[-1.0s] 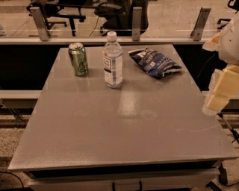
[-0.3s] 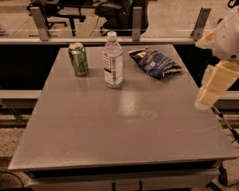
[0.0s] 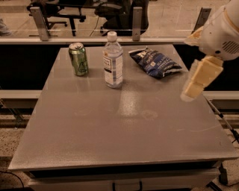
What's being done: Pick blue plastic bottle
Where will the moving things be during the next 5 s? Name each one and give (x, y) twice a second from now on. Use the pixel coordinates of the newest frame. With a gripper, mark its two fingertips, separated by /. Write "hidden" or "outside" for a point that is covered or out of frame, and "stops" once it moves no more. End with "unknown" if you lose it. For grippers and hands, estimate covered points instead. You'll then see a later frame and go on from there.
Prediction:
clear plastic bottle with white cap: (113, 62) (113, 62) (113, 62) (113, 62) (113, 62) (113, 62) (113, 61) (114, 59) (120, 51) (126, 42) (130, 35)
robot gripper: (186, 98)/(186, 41) (162, 87)/(170, 38) (143, 81)/(155, 37) (127, 78)/(141, 37) (110, 74)/(127, 37) (106, 72)/(123, 39) (105, 67)/(117, 44) (108, 60)/(113, 46) (114, 54)/(119, 40) (122, 45)/(127, 29) (127, 39)/(132, 19)

